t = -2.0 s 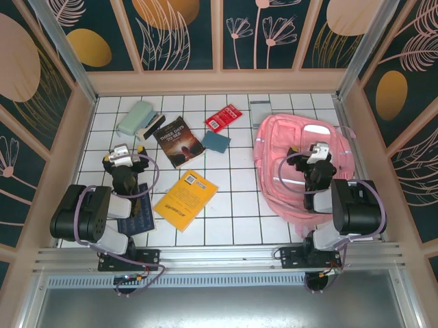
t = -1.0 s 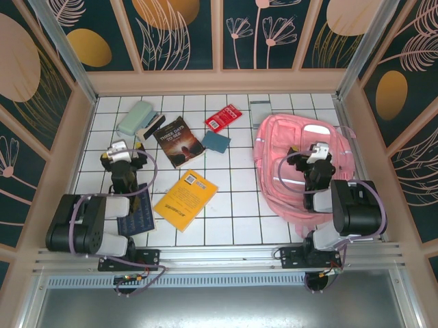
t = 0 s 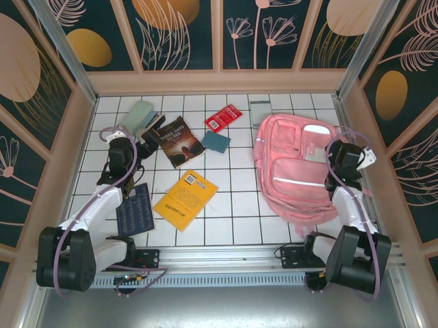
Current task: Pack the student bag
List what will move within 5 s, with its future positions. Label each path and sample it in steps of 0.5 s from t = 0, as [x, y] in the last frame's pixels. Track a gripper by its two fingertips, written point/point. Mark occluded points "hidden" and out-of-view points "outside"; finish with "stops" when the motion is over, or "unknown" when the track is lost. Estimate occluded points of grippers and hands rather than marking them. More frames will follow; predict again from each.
pink backpack: [303, 168] [297, 167] [255, 152] [250, 148] [251, 148] [251, 148] [252, 148] [252, 146] [247, 142] [239, 139] [232, 135]
dark book titled Three Days to See: [179, 142] [179, 142] [176, 144] [175, 144] [175, 144] [176, 144] [176, 144] [176, 144] [173, 144] [168, 143] [159, 137]
yellow book: [185, 200] [185, 200] [185, 200] [185, 200] [185, 200] [185, 200] [185, 200] [184, 200] [182, 200] [178, 201] [168, 201]
navy blue book: [135, 210] [135, 210] [135, 210] [135, 210] [135, 210] [135, 210] [134, 210] [134, 210] [132, 211] [128, 214] [124, 216]
mint green pencil case: [136, 118] [136, 118] [136, 118] [136, 118] [136, 118] [136, 118] [136, 118] [136, 118] [133, 117] [130, 115] [126, 109]
blue, cream and black stapler: [150, 126] [150, 126] [150, 126] [150, 126] [150, 126] [150, 126] [150, 126] [150, 126] [148, 125] [146, 123] [139, 119]
teal wallet: [216, 141] [216, 141] [207, 139] [202, 138] [202, 138] [202, 138] [202, 138] [202, 138] [201, 136] [198, 132] [195, 125]
robot's left gripper: [136, 146]/[152, 133] [146, 148]/[164, 137] [156, 149]/[174, 141] [187, 149]/[206, 147] [227, 155]/[234, 156] [227, 161]/[234, 162] [255, 164]/[262, 168] [270, 178]/[276, 182] [271, 174]/[272, 174] [244, 177]/[245, 177] [231, 169]/[232, 169]
robot's right gripper: [338, 146]/[351, 167] [326, 157]/[339, 176] [277, 149]/[295, 162] [276, 145]/[295, 156] [293, 151]/[300, 156] [292, 148]/[297, 151] [305, 157]/[310, 162] [310, 160]/[315, 166] [308, 160]/[313, 166] [300, 160]/[305, 166] [273, 164]/[280, 166]

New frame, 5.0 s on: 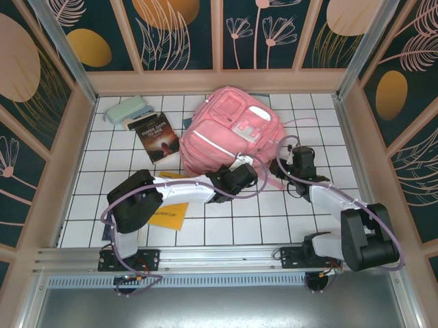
robot's left gripper: [231, 169]/[232, 169] [232, 170]/[232, 170] [229, 168]/[230, 168] [228, 164]/[228, 164] [228, 164]/[228, 164] [228, 164]/[228, 164] [228, 164]/[228, 164] [229, 165]/[229, 165] [237, 161]/[237, 161] [212, 147]/[220, 148] [200, 163]/[201, 163]
robot's right gripper: [273, 164]/[280, 166] [269, 168]/[274, 169] [267, 162]/[274, 163] [264, 162]/[269, 163] [261, 159]/[266, 160] [263, 159]/[268, 160] [262, 161]/[266, 161] [263, 160]/[263, 160] [252, 165]/[252, 165] [247, 166]/[247, 166] [246, 167]/[247, 167]

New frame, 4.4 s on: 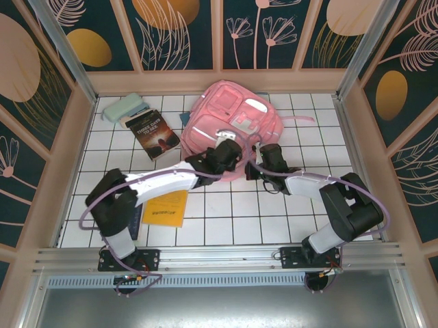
robot's left gripper: [223, 150]/[229, 151] [198, 162]/[198, 162] [207, 163]/[207, 163] [208, 161]/[212, 161] [224, 171]/[228, 172] [228, 174]/[232, 175] [224, 174]/[230, 175] [225, 175]/[227, 176] [224, 175]/[224, 175] [228, 173]/[228, 173] [221, 171]/[222, 171]
robot's right gripper: [246, 167]/[247, 166] [247, 167]/[247, 167] [232, 174]/[232, 174] [223, 174]/[229, 173] [247, 163]/[255, 163] [254, 164]/[262, 165] [253, 164]/[262, 165] [253, 164]/[262, 165] [249, 170]/[256, 172] [242, 159]/[248, 163] [258, 156]/[258, 156]

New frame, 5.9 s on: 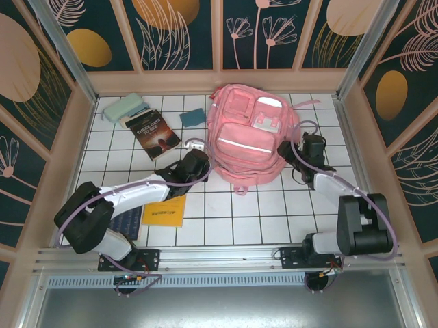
pink backpack: [252, 135] [252, 135] [253, 135] [253, 135] [252, 136] [252, 136] [256, 137] [262, 139] stops
robot's left gripper: [200, 162]/[200, 162] [206, 167]/[214, 169] [209, 171]/[216, 174] [215, 170]/[215, 170] [216, 170]/[217, 171] [217, 174]/[217, 174] [216, 173]/[216, 174] [211, 172]/[212, 172] [226, 169]/[233, 171] [232, 176]/[239, 175] [235, 175]/[241, 174]
robot's right gripper: [282, 146]/[290, 152] [268, 152]/[279, 157] [268, 152]/[279, 158] [267, 155]/[278, 161] [265, 165]/[276, 172] [269, 173]/[270, 173] [286, 165]/[286, 165] [297, 164]/[299, 165] [276, 158]/[284, 162] [263, 169]/[271, 172] [263, 169]/[271, 172]

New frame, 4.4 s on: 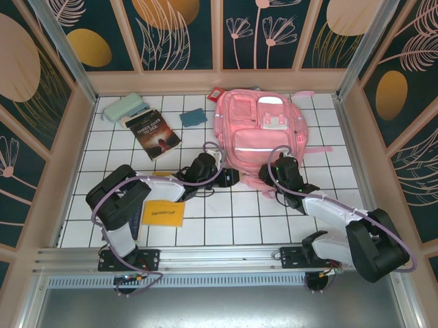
robot's left gripper: [232, 175]/[239, 175] [235, 176]/[241, 175] [237, 172]/[243, 171] [238, 172]/[242, 171] [241, 170]/[244, 169] [238, 168]/[238, 168] [228, 163]/[228, 163] [231, 168]/[231, 168] [235, 170]/[236, 170] stops
robot's right gripper: [263, 169]/[272, 173] [263, 169]/[271, 172] [263, 169]/[271, 172] [262, 169]/[271, 172] [262, 169]/[271, 172] [263, 169]/[271, 172] [259, 170]/[269, 173] [261, 174]/[271, 180] [252, 173]/[260, 179] [248, 176]/[256, 183] [256, 168]/[264, 176]

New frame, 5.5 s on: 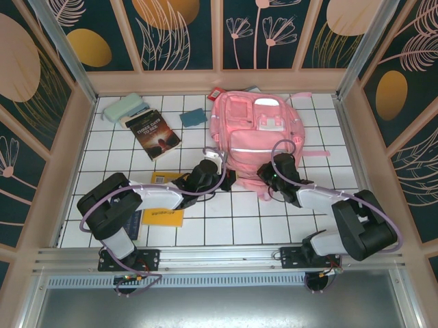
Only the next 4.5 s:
robot's left gripper: [235, 172]/[235, 172] [225, 165]/[225, 165] [220, 155]/[220, 155] [218, 154]/[218, 154] [219, 154]/[219, 155] [218, 155]/[219, 155] [216, 157]/[216, 157] [214, 159]/[215, 159] [211, 153]/[211, 153] [207, 139]/[208, 139]
robot's right gripper: [261, 170]/[261, 170] [270, 164]/[270, 164] [274, 162]/[274, 162] [243, 153]/[251, 153] [230, 157]/[238, 156] [225, 159]/[231, 158] [223, 162]/[230, 161] [224, 164]/[224, 164] [229, 162]/[229, 162] [233, 164]/[233, 164]

